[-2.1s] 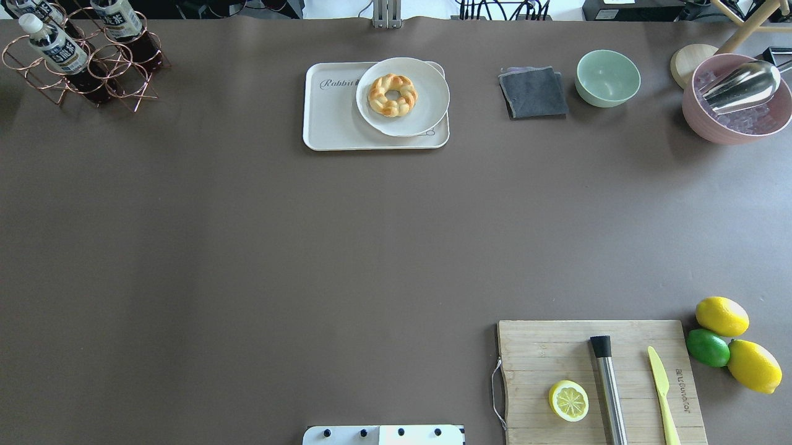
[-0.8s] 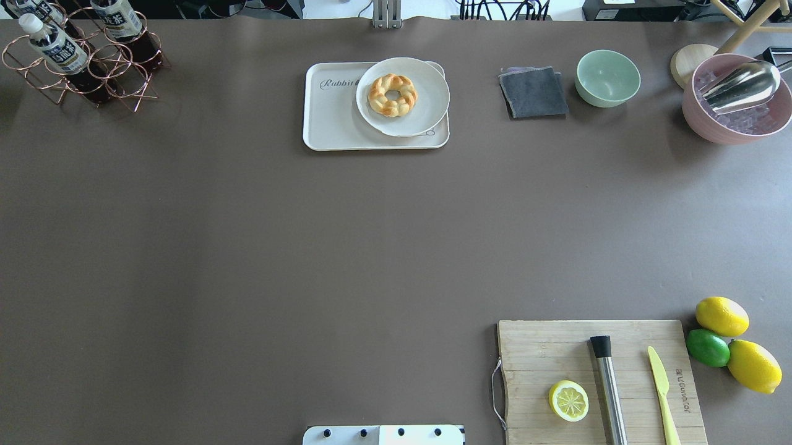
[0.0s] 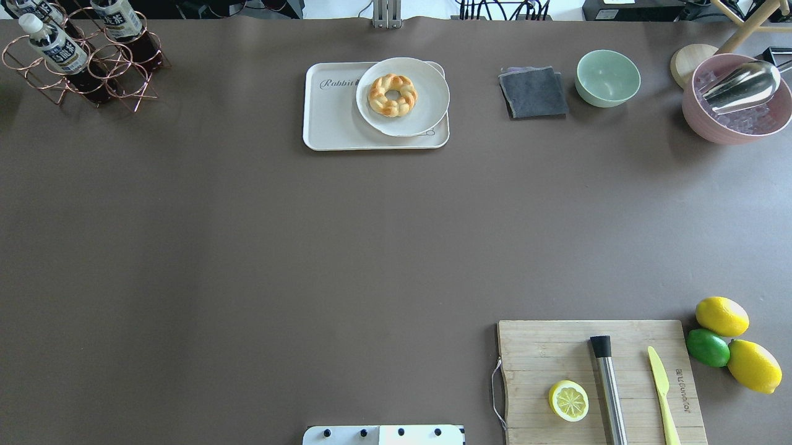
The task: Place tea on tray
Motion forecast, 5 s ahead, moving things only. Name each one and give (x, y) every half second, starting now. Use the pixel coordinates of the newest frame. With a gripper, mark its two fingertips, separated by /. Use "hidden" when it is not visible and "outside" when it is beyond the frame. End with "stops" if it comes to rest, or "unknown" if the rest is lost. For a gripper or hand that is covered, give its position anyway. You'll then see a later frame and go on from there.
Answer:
robot's left gripper: outside outside outside outside outside outside outside/(10, 31) outside/(34, 18) outside/(40, 16) (16, 18)/(52, 23) (20, 20)/(52, 24)

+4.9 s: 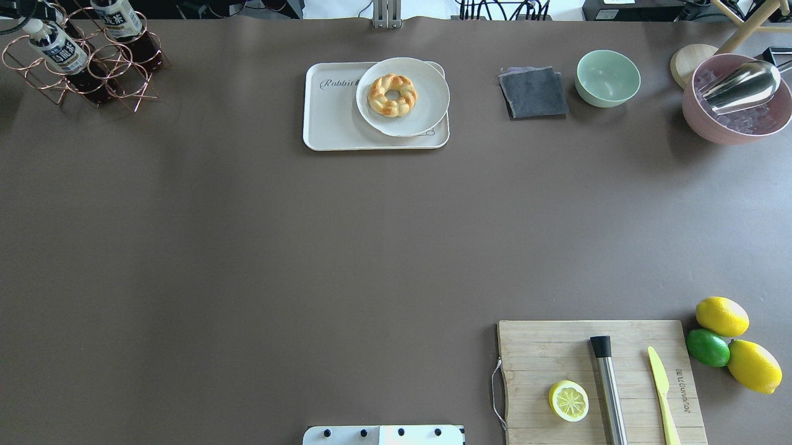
tea bottle with white cap: (68, 61) (68, 61) (68, 61) (68, 61) (68, 61) (63, 50) (45, 29) (38, 24) (137, 73) (285, 134) (350, 181)
robot's left gripper: (20, 19)/(52, 24) (20, 23)/(51, 27) (21, 25)/(48, 29) (22, 27)/(49, 31) (30, 31)/(45, 34) (20, 16)/(36, 19) outside outside (76, 19)/(92, 25) (264, 87)/(278, 98) (373, 157)/(387, 170)

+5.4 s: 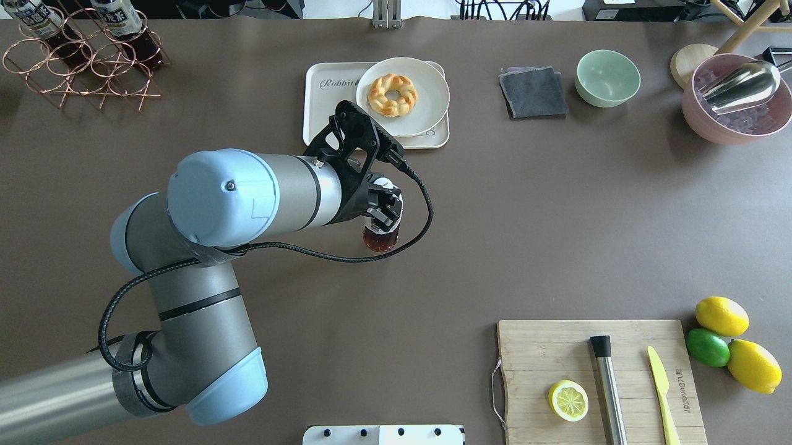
robot's left gripper: (380, 187)/(394, 200) (382, 202)/(396, 216) (381, 205)/(395, 219) (368, 191)/(408, 229) (310, 158)/(354, 180) (129, 129)/(169, 143) outside outside outside stops
robot's right gripper: outside outside outside outside outside (781, 118)/outside (718, 109)/(756, 95) (589, 134)/(617, 107) (439, 169)/(474, 137) (371, 213)/(411, 177) (358, 235)/(399, 198)

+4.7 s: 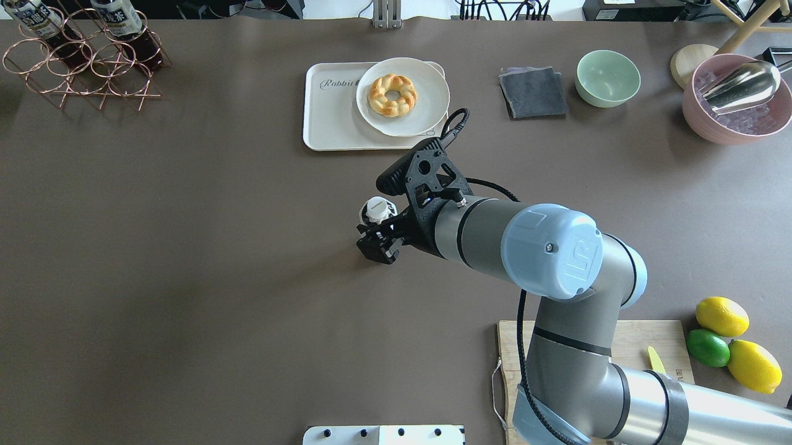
tea bottle with white cap: (380, 230) (380, 230) (380, 230) (379, 231) (379, 231) (374, 231) (363, 193) (343, 139) (327, 100) (326, 90) (327, 85)
robot's right gripper: (360, 230)/(401, 193) (359, 232)/(401, 196) (360, 228)/(402, 193) (345, 225)/(386, 191) (350, 224)/(387, 193) (356, 212)/(373, 199) (350, 175)/(367, 164) (319, 106)/(338, 97) (300, 59)/(317, 53) (299, 48)/(316, 42) (299, 48)/(317, 42)

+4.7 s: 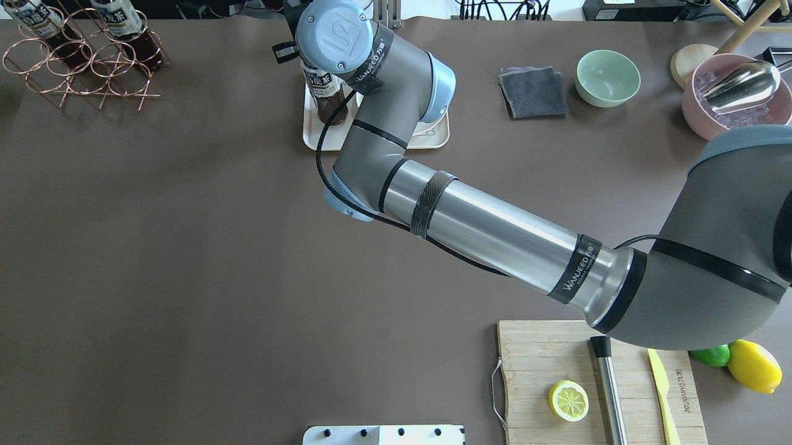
robot's right gripper: (300, 48)/(317, 42) (292, 50)/(324, 40) (283, 33)/(332, 20) (357, 25)/(408, 16) (537, 59)/(589, 52) (721, 114)/(774, 102) outside outside outside outside outside

